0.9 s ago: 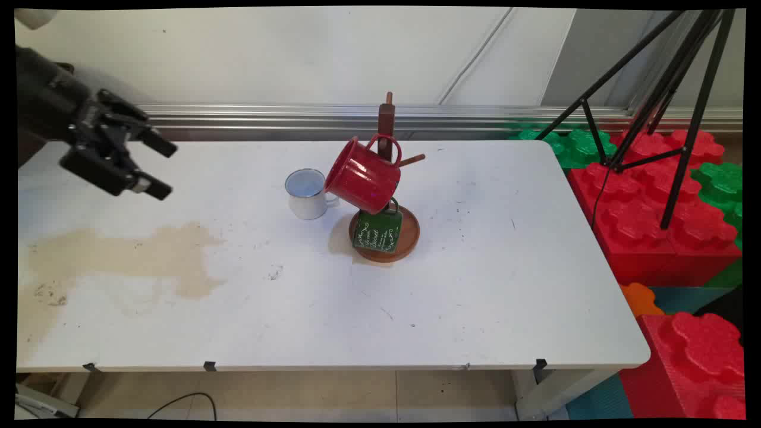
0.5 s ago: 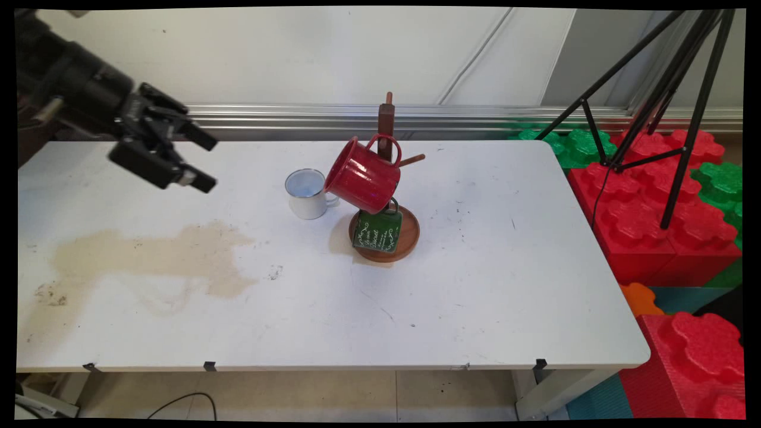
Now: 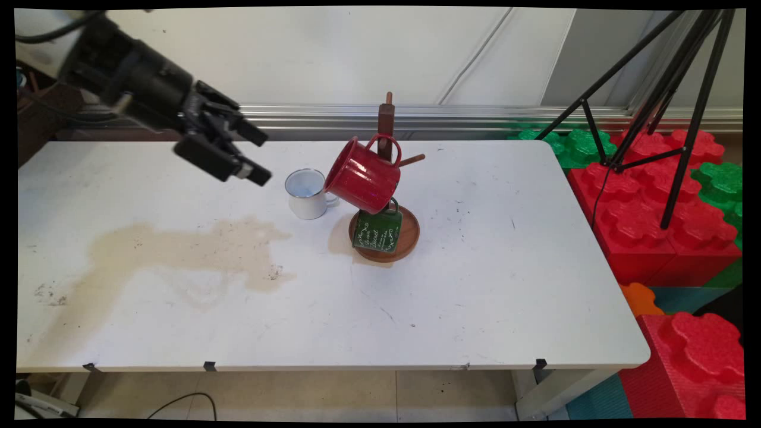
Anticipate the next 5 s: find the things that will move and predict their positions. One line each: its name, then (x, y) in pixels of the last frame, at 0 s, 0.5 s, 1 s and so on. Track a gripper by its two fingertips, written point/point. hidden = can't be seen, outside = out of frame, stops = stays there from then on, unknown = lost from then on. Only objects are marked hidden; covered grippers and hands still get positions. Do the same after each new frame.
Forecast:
red mug: (364, 175) (364, 175) (364, 175) (364, 175) (366, 176) (369, 173) (367, 166) (355, 166) (318, 180) (266, 181) (229, 179)
black robot gripper: (268, 178)/(264, 140) (317, 183)/(309, 148) (346, 192)/(337, 159) (366, 202)/(353, 169) (372, 200)/(364, 186) (367, 193)/(363, 185) (362, 186)/(359, 180) (348, 187)/(346, 180) (308, 202)/(307, 194) (255, 202)/(254, 195) (219, 199)/(219, 192)

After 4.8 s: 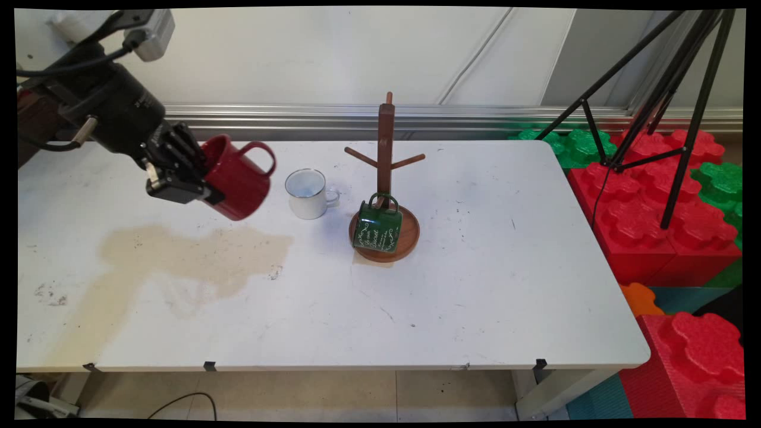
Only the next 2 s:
red mug: (232, 178) (225, 180) (218, 182) (224, 189) (231, 197)
black robot gripper: (221, 199)/(221, 191) (216, 199)/(216, 193) (211, 200)/(211, 194) (218, 207)/(218, 201) (227, 215)/(226, 209)

